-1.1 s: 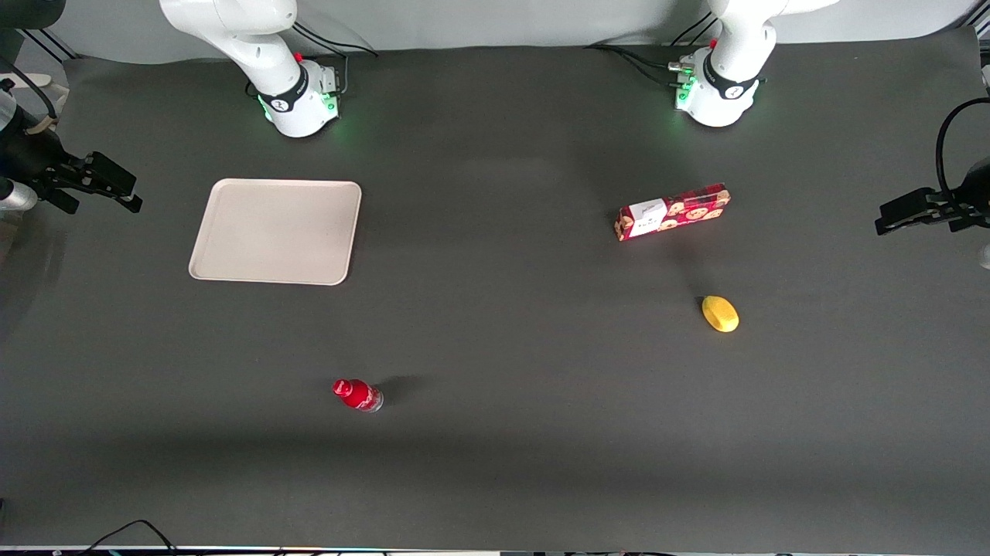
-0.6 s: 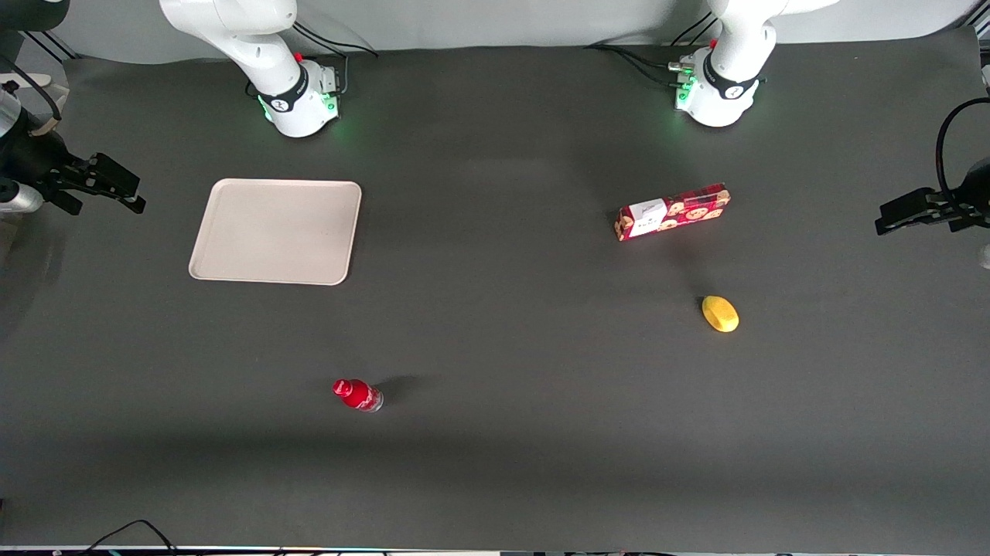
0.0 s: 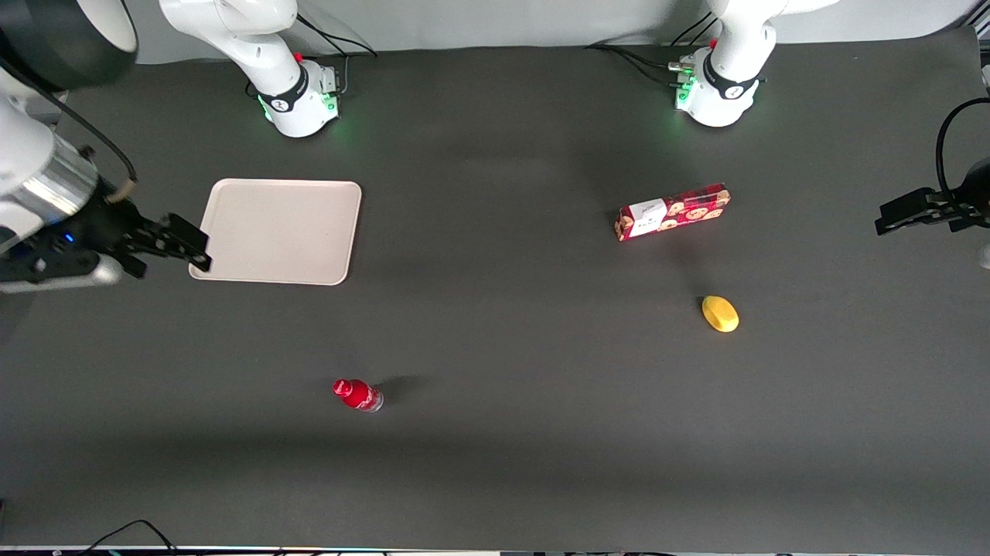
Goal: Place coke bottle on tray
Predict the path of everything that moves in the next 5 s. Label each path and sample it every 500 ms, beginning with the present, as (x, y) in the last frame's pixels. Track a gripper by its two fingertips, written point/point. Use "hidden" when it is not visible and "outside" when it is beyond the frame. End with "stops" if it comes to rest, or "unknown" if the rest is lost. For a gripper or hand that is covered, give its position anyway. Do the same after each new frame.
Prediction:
red coke bottle: (359, 395) (359, 395) (359, 395) (359, 395) (359, 395) (344, 388) (293, 365) (241, 340) (173, 270) (153, 221) (194, 226)
gripper: (147, 271)/(207, 266) (253, 344)/(310, 336) (306, 385)/(356, 378) (318, 395)/(365, 387) (327, 392)/(369, 385) (340, 391)/(357, 389) (329, 389)/(346, 388) (213, 324)/(234, 325) (132, 248)/(153, 249) (126, 204)/(144, 204) (174, 212)/(190, 211)

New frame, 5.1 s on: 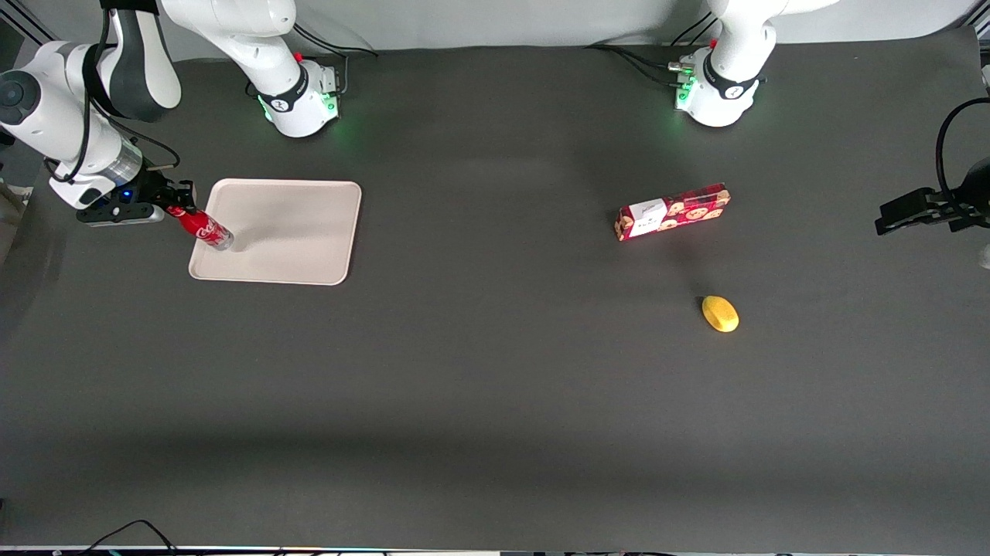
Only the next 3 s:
gripper: (178, 213)/(193, 212) (180, 212)/(195, 210) (178, 213)/(194, 210) (154, 216)/(197, 210) (90, 231)/(141, 227) (73, 271)/(130, 268) (88, 295)/(144, 296)

